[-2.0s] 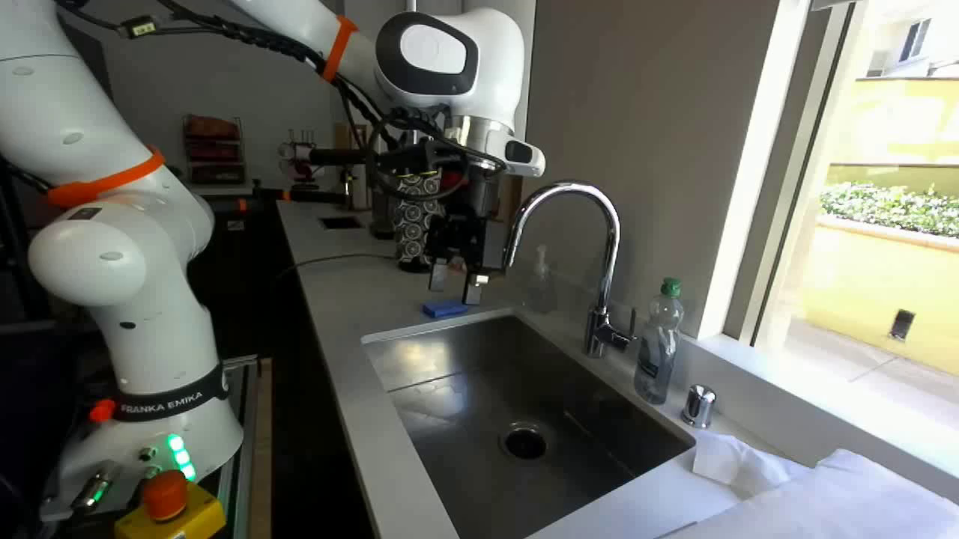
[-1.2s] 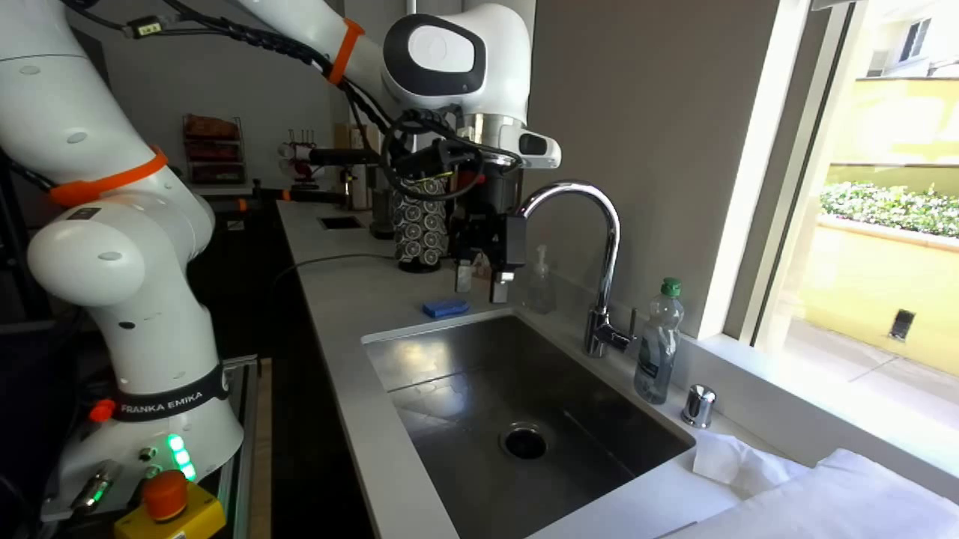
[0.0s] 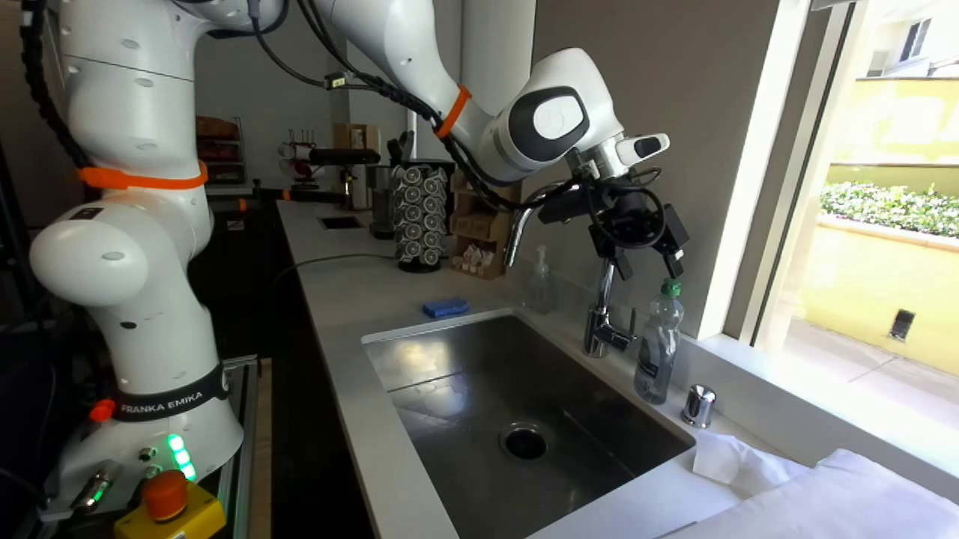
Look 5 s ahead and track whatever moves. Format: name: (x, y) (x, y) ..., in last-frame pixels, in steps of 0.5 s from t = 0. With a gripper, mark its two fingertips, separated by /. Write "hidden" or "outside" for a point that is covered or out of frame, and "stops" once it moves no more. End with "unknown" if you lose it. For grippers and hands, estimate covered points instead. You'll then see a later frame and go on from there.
gripper: (677, 276)/(630, 279) (681, 275)/(633, 278) (688, 273)/(644, 273) (693, 279)/(653, 272) (703, 281)/(664, 273) (709, 282)/(671, 274) stops

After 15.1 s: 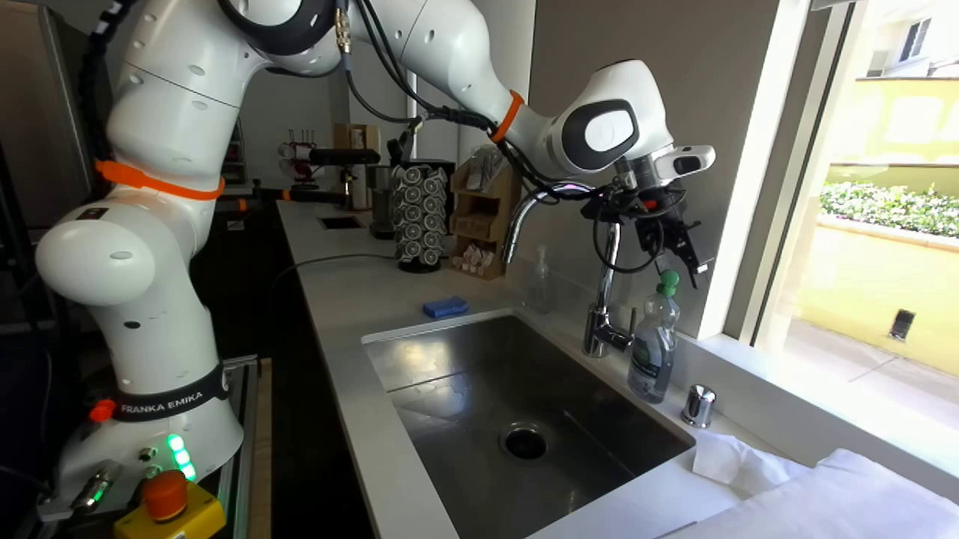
gripper: (702, 286)/(667, 275) (705, 282)/(671, 272) (704, 282)/(670, 270) (701, 283)/(674, 262) (708, 285)/(684, 262) (723, 300)/(710, 272) (709, 313)/(709, 283) (700, 326)/(707, 296) (686, 333)/(698, 305) (676, 339)/(692, 312) (666, 340)/(685, 316)

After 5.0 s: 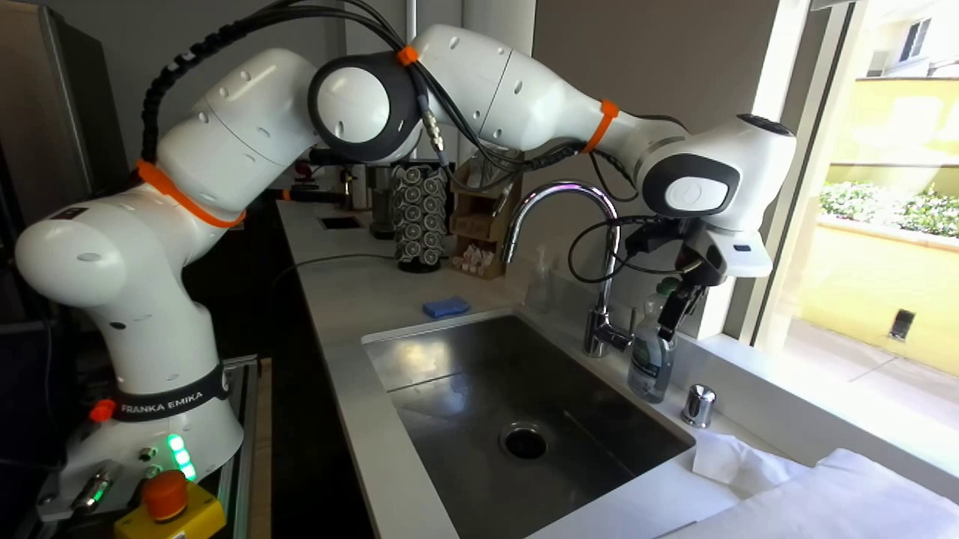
clear dish soap bottle with green cap: (655, 343) (655, 343) (655, 343) (655, 343) (655, 343) (655, 342) (656, 341) (655, 340) (661, 340) (674, 331) (673, 324)
gripper: (666, 340)/(685, 316) (665, 342)/(690, 320) (657, 344)/(686, 323) (650, 345)/(680, 326) (650, 349)/(677, 334) (652, 349)/(672, 339) (650, 349)/(669, 340) (650, 349)/(668, 339) (660, 348)/(672, 336) (682, 338)/(686, 323) (677, 325)/(677, 310)

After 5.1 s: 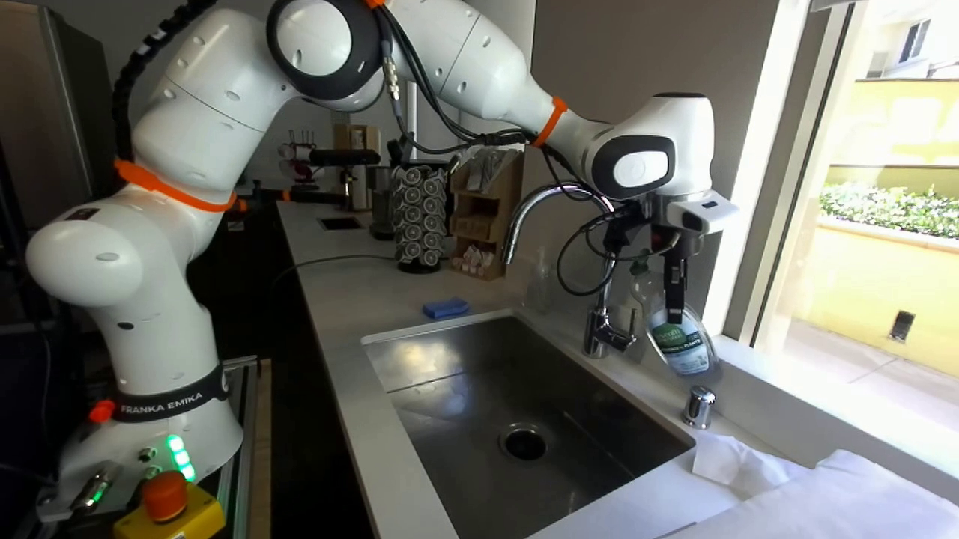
clear dish soap bottle with green cap: (673, 323) (673, 313) (677, 310) (680, 311) (685, 312) (691, 301) (699, 281) (703, 267) (701, 257) (710, 262) (719, 268)
gripper: (676, 323)/(676, 308) (672, 310)/(666, 297) (675, 300)/(666, 290) (673, 301)/(663, 291) (681, 305)/(669, 297) (686, 291)/(673, 285) (695, 273)/(681, 268) (699, 259)/(685, 254) (699, 247)/(685, 244) (708, 254)/(695, 252) (715, 262)/(705, 261)

